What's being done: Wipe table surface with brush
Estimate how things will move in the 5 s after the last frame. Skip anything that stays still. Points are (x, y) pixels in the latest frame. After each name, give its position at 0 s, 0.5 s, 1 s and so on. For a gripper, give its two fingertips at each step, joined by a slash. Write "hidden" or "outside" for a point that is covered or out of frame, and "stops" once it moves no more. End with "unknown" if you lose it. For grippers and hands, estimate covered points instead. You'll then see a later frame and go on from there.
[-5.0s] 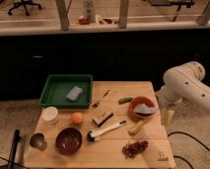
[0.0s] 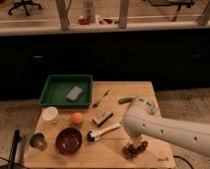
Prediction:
robot's right gripper: (137, 146)/(122, 123) (135, 147)/(120, 125) (133, 148)/(118, 127) (131, 149)/(116, 128) (126, 147)/(112, 126) (124, 146)/(111, 125) (121, 144)/(109, 124) (118, 142)/(108, 124) (114, 135)/(110, 129) (112, 132)/(111, 131) (112, 131)/(111, 130)

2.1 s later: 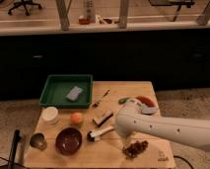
white dish brush with black bristles: (105, 131) (105, 131) (105, 131) (105, 131) (106, 131) (107, 132) (106, 132) (105, 131) (105, 130) (105, 131) (109, 134)
robot's right gripper: (126, 147)/(112, 126) (124, 146)/(111, 125) (121, 144)/(109, 124) (117, 140)/(108, 125) (113, 134)/(110, 129) (112, 132)/(112, 131) (111, 131)/(111, 130) (111, 129)/(110, 128) (111, 128)/(110, 127) (110, 129)/(109, 128) (114, 132)/(113, 131)

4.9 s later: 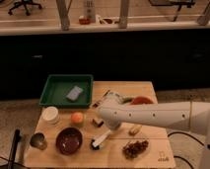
white dish brush with black bristles: (107, 134) (116, 131) (116, 124) (116, 127) (117, 130) (118, 130) (114, 123) (107, 130) (114, 136) (119, 129) (121, 128)
robot's right gripper: (112, 132)/(111, 131) (121, 129)/(120, 128) (121, 122)/(120, 121) (111, 125)/(110, 124) (115, 133)/(114, 132) (124, 128)/(123, 127) (120, 122)/(119, 121) (113, 127)/(112, 126) (119, 133)/(118, 133) (127, 127)/(126, 126) (121, 122)/(120, 121)

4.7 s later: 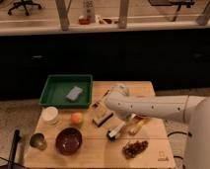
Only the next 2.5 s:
white dish brush with black bristles: (122, 126) (120, 129) (118, 131) (116, 132) (113, 130) (111, 128)
robot's right gripper: (127, 124)/(126, 123) (117, 123)/(116, 122) (115, 131)/(114, 130) (126, 127)/(125, 126) (122, 121)/(121, 121) (116, 127)/(115, 126)

